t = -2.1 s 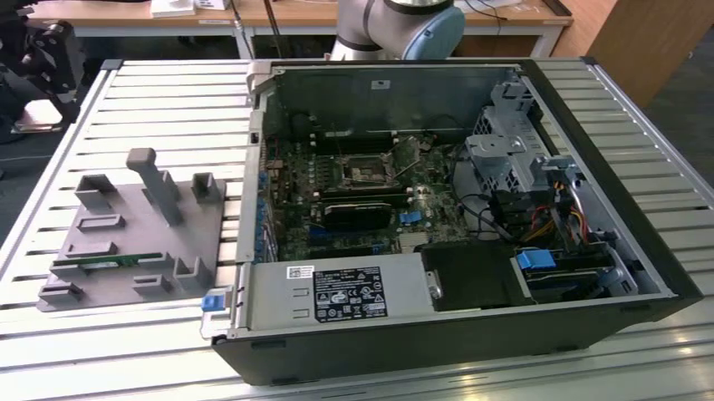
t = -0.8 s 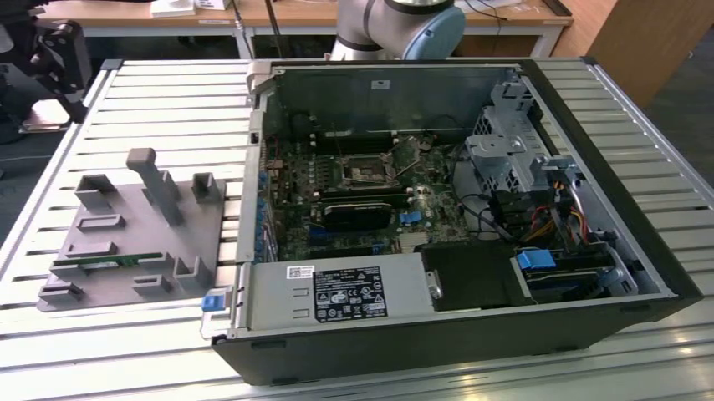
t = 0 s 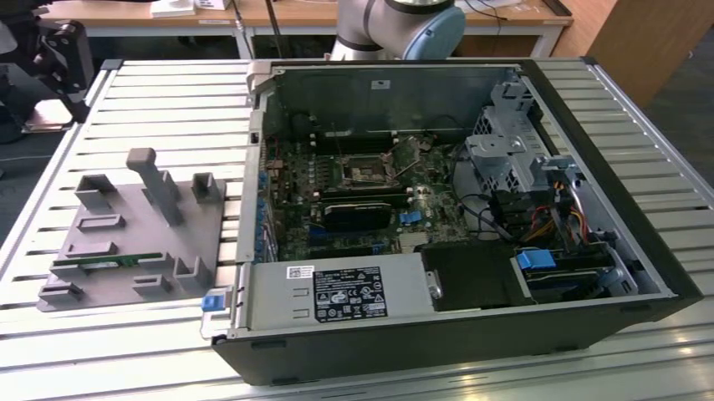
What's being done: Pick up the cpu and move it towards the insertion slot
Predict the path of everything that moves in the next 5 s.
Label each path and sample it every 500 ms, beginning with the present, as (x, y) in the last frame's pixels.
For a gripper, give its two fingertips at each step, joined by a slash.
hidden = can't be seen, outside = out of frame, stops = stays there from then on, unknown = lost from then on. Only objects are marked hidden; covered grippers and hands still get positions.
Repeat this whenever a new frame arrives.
square silver CPU chip: (50, 115) (52, 115) (53, 115) (54, 115) (55, 115) (57, 115) (58, 115) (61, 115) stops

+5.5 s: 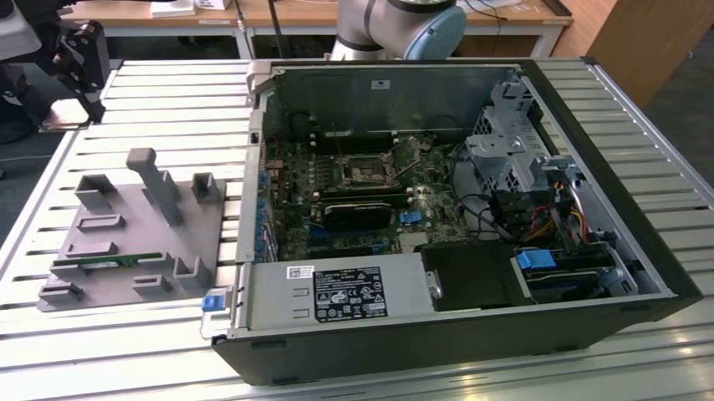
square silver CPU chip: (67, 115) (70, 114) (73, 114) (76, 114) (79, 114) (82, 114) (84, 114) (87, 114) stops
gripper: (94, 115)/(48, 117) (97, 115)/(51, 117) (100, 115)/(54, 117) (103, 115)/(57, 117) (106, 115)/(60, 117) (109, 115)/(63, 116) (111, 115)/(66, 116) (114, 115)/(68, 116) (115, 115)/(70, 116) stops

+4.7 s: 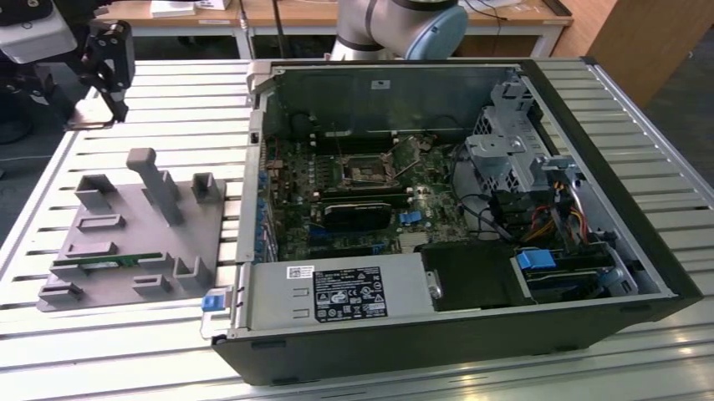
square silver CPU chip: (91, 114) (93, 114) (94, 114) (96, 114) (98, 113) (100, 113) (102, 113) (103, 113) (106, 113) stops
gripper: (118, 114)/(73, 116) (120, 114)/(74, 116) (121, 114)/(76, 116) (123, 114)/(78, 116) (125, 114)/(80, 116) (127, 114)/(82, 116) (129, 114)/(83, 116) (130, 114)/(85, 116) (132, 114)/(87, 116) stops

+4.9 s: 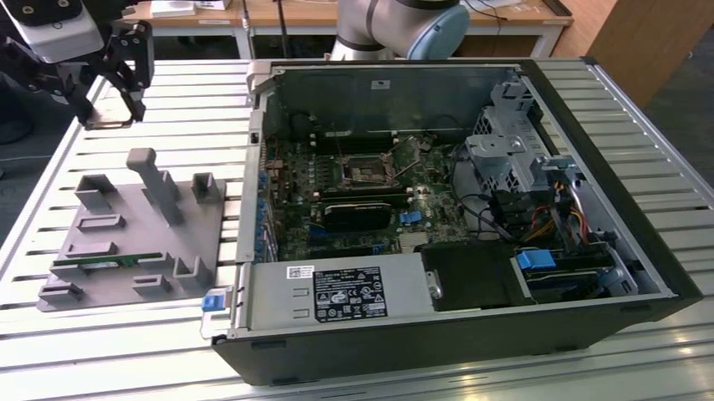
square silver CPU chip: (109, 113) (111, 113) (112, 113) (114, 113) (115, 113) (117, 113) (119, 113) (120, 113) (122, 113) stops
gripper: (136, 114)/(91, 116) (137, 114)/(93, 116) (139, 114)/(94, 116) (141, 114)/(96, 116) (142, 114)/(98, 115) (144, 114)/(99, 115) (145, 114)/(101, 115) (147, 114)/(102, 115) (148, 114)/(104, 115) (151, 113)/(106, 115) (155, 113)/(110, 115)

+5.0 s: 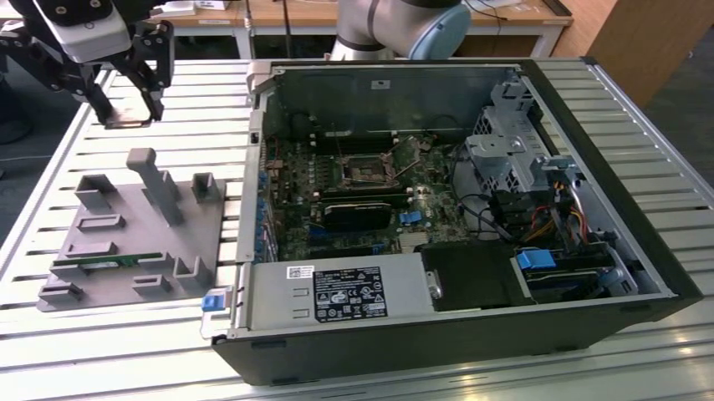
square silver CPU chip: (127, 113) (131, 113) (136, 112) (140, 112) (144, 111) (149, 111) (153, 111) (157, 111) (160, 111) (163, 111) (167, 111)
gripper: (155, 113)/(110, 115) (158, 113)/(114, 115) (162, 113)/(118, 115) (167, 113)/(123, 115) (171, 113)/(127, 115) (175, 113)/(132, 114) (179, 113)/(136, 114) (183, 113)/(139, 114) (186, 112)/(143, 114) (189, 112)/(146, 114) (192, 112)/(149, 114)

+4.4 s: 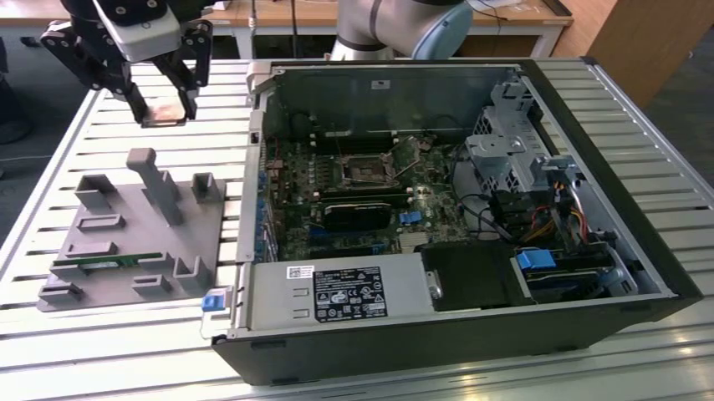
square silver CPU chip: (163, 111) (166, 111) (169, 110) (172, 110) (176, 110) (179, 110) (183, 110) (186, 110) (189, 110) (192, 110) (196, 109)
gripper: (189, 112)/(145, 114) (192, 112)/(149, 114) (195, 112)/(152, 114) (198, 112)/(155, 114) (201, 112)/(158, 114) (204, 112)/(162, 114) (208, 112)/(165, 113) (211, 112)/(168, 113) (215, 112)/(172, 113) (218, 112)/(175, 113) (221, 111)/(178, 113)

